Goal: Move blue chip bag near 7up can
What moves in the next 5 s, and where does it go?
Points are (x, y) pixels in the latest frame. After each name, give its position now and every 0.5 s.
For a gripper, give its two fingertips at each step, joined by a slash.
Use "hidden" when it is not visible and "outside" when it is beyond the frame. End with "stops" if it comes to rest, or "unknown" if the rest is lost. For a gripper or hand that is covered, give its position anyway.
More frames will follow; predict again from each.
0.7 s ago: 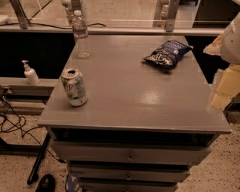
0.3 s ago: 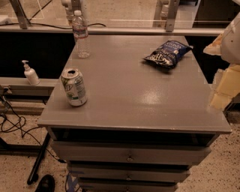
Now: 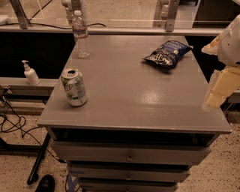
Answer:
blue chip bag: (168, 54) (168, 54) (168, 54) (168, 54) (168, 54) (168, 54) (168, 53) (168, 51) (168, 49) (163, 49) (157, 47)
robot gripper: (206, 109)/(202, 50) (194, 97)/(195, 44) (184, 86)/(190, 40) (176, 78)/(186, 38) (171, 75)/(182, 40) (166, 72)/(179, 42) (165, 68)/(176, 45) (167, 64)/(174, 49) (169, 60)/(172, 53) (165, 58)/(169, 52) (160, 56)/(164, 50)

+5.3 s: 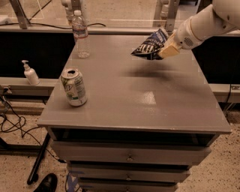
blue chip bag: (152, 46) (142, 51) (128, 60) (113, 75) (102, 86) (94, 95) (92, 98) (92, 96) (97, 90) (100, 90) (100, 90)
7up can: (74, 87) (74, 87) (74, 87) (74, 87) (74, 87) (74, 87) (74, 87) (72, 86) (70, 85) stops
robot gripper: (157, 55)/(160, 49) (150, 60)/(153, 53) (137, 69)/(140, 62) (123, 82)/(125, 74) (113, 93)/(115, 85) (106, 101)/(108, 93) (104, 104)/(106, 95) (106, 108)/(105, 92) (113, 118)/(103, 81) (121, 117)/(108, 74) (132, 109)/(121, 66)

